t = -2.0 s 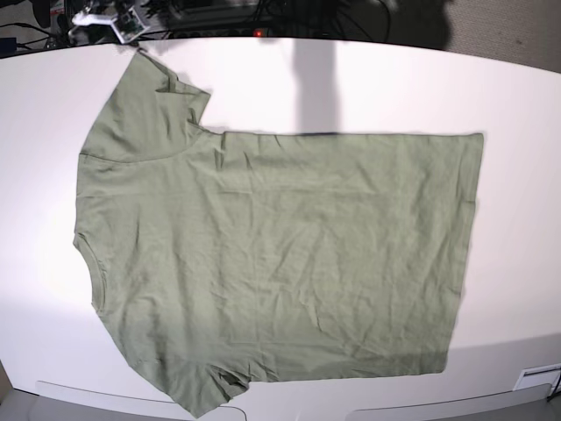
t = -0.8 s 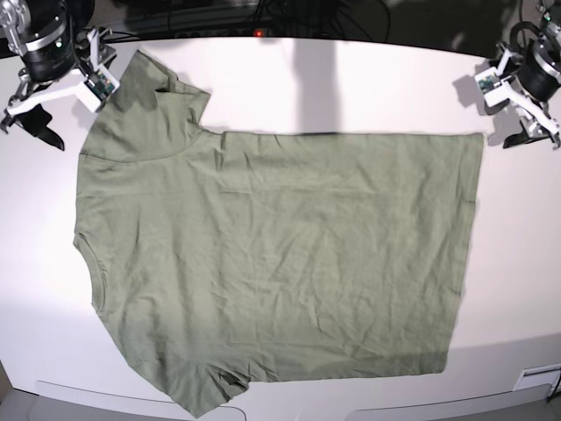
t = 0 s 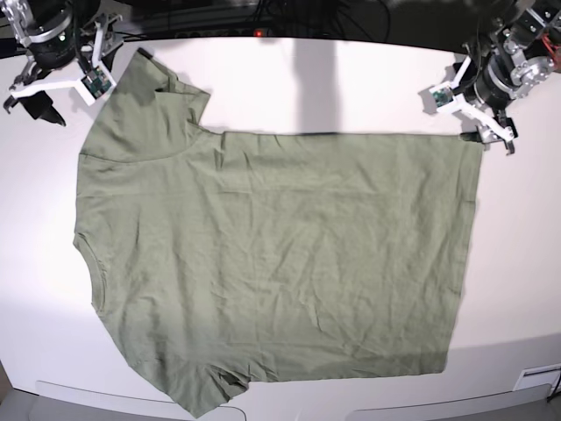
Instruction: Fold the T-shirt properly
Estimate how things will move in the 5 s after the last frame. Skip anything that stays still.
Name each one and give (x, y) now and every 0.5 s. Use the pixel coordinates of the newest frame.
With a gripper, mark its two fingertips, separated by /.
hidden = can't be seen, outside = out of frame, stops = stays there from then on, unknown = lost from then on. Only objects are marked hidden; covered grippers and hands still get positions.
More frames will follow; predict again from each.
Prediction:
robot's left gripper: (469, 135)/(459, 105) (456, 132)/(446, 102) (467, 143)/(458, 115) (469, 144)/(463, 124) (468, 127)/(468, 126) stops
robot's right gripper: (104, 84)/(70, 118) (119, 75)/(85, 111) (119, 75)/(85, 111) (122, 76)/(87, 112) (137, 62)/(103, 100) (140, 56)/(112, 93) (187, 50)/(166, 88) (165, 42)/(145, 79) (136, 46)/(121, 83) (129, 54)/(126, 62) (123, 69)/(123, 70)

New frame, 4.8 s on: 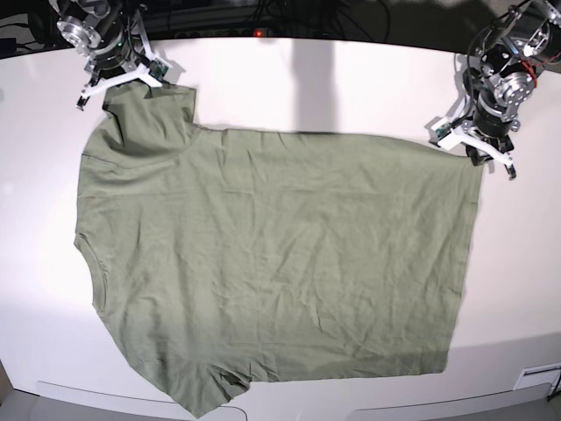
olive green T-shirt: (260, 247) (268, 244) (276, 240) (281, 239) (286, 247) (287, 266) (285, 280) stops
robot's left gripper: (469, 128)/(468, 126) (478, 128)/(478, 126) (489, 122)/(489, 120) (473, 143)/(473, 141) (473, 193)/(472, 191) (463, 240)/(462, 239) (468, 263)/(467, 262) (483, 250)/(482, 249) (482, 250)/(481, 249) (478, 256)/(475, 252) (486, 278)/(475, 264)
robot's right gripper: (124, 65)/(124, 66) (132, 71)/(132, 72) (137, 99)/(136, 100) (140, 149)/(139, 150) (147, 194)/(146, 195) (131, 253)/(130, 253) (156, 298)/(155, 298) (164, 305)/(163, 305) (171, 300)/(160, 306) (179, 299)/(150, 315) (177, 294)/(148, 309)

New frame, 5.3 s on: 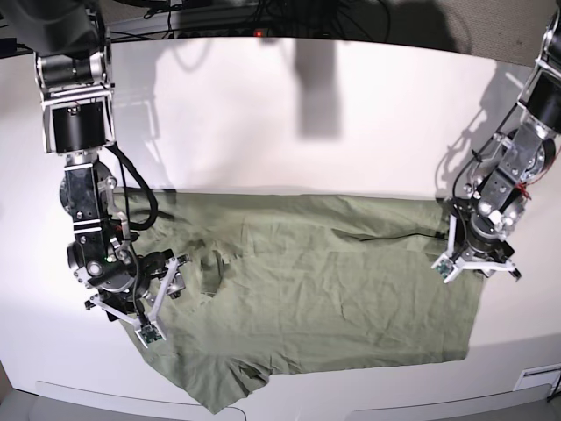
olive green T-shirt: (285, 284) (285, 284) (284, 285) (284, 285) (284, 285) (284, 285) (285, 284) (290, 273) (297, 246) (297, 214) (294, 191)
robot's left gripper: (469, 267)/(458, 253) (444, 252)/(433, 237) (450, 278)/(439, 264) (451, 288)/(439, 276) (437, 274)/(420, 268) (430, 267)/(413, 264) (430, 235)/(413, 232) (445, 210)/(429, 206) (462, 176)/(446, 173) (464, 138)/(447, 135) (459, 120)/(442, 115)
robot's right gripper: (178, 294)/(149, 310) (177, 294)/(148, 309) (177, 293)/(148, 308) (185, 295)/(156, 308) (188, 281)/(158, 290) (175, 248)/(147, 255) (177, 218)/(150, 227) (177, 192)/(150, 202) (185, 146)/(158, 160) (162, 105)/(134, 118) (147, 75)/(119, 89)

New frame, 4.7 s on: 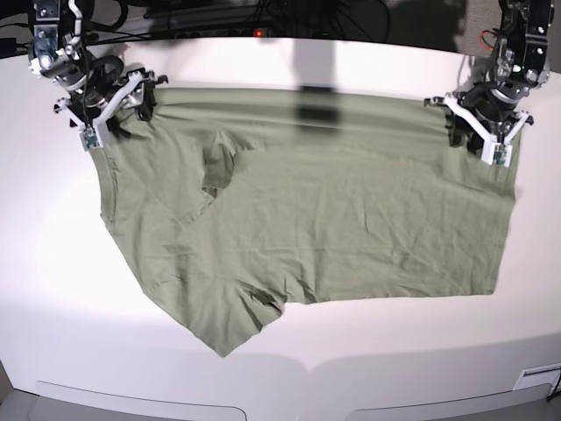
olive green T-shirt: (296, 201) (293, 184) (296, 169) (296, 166) stops
robot's left gripper: (460, 125)/(443, 121) (459, 112)/(442, 108) (456, 83)/(438, 78) (456, 87)/(439, 81) (457, 97)/(439, 91) (452, 98)/(434, 93) (449, 99)/(431, 93) (452, 106)/(433, 99) (459, 141)/(426, 127) (462, 145)/(424, 128) (459, 163)/(419, 145)
robot's right gripper: (145, 98)/(117, 110) (147, 68)/(119, 82) (144, 66)/(115, 81) (136, 79)/(106, 94) (137, 110)/(106, 124) (138, 114)/(107, 129) (138, 116)/(107, 130) (139, 120)/(108, 134) (141, 128)/(110, 142) (142, 136)/(110, 150) (141, 152)/(109, 166)

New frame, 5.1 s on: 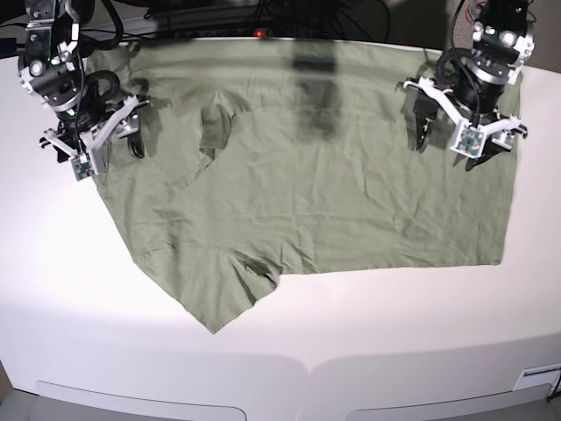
robot's left gripper: (459, 166)/(419, 148) (475, 226)/(434, 210) (505, 288)/(472, 279) (519, 275)/(491, 270) (491, 246)/(464, 244) (483, 245)/(458, 245) (470, 250)/(468, 249) (467, 254)/(465, 254) stops
robot's right gripper: (141, 157)/(109, 171) (145, 208)/(113, 219) (140, 239)/(107, 248) (141, 233)/(108, 243) (145, 229)/(112, 239) (145, 229)/(112, 239) (144, 229)/(111, 239) (116, 264)/(86, 268) (126, 251)/(100, 249) (142, 244)/(117, 241) (139, 237)/(136, 237)

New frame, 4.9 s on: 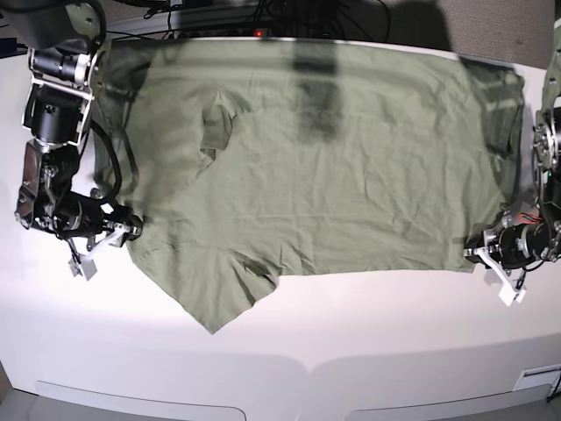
olive green T-shirt: (295, 165) (291, 180) (288, 188) (287, 178) (285, 169) (280, 157) (278, 150) (275, 144) (283, 139) stops
robot's left gripper: (467, 254)/(465, 254) (466, 264)/(464, 264) (471, 271)/(469, 271) (479, 247)/(478, 247) (480, 214)/(479, 214) (503, 208)/(502, 208) (497, 183)/(496, 183) (496, 177)/(495, 177) (503, 166)/(497, 166) (514, 159)/(503, 157) (510, 180)/(499, 180)
robot's right gripper: (144, 238)/(132, 237) (132, 278)/(131, 278) (124, 264)/(123, 264) (129, 264)/(128, 265) (113, 246)/(111, 247) (98, 229)/(97, 229) (95, 219)/(94, 219) (90, 202)/(87, 204) (96, 191)/(71, 202) (92, 215)/(67, 226) (156, 258)/(132, 265)

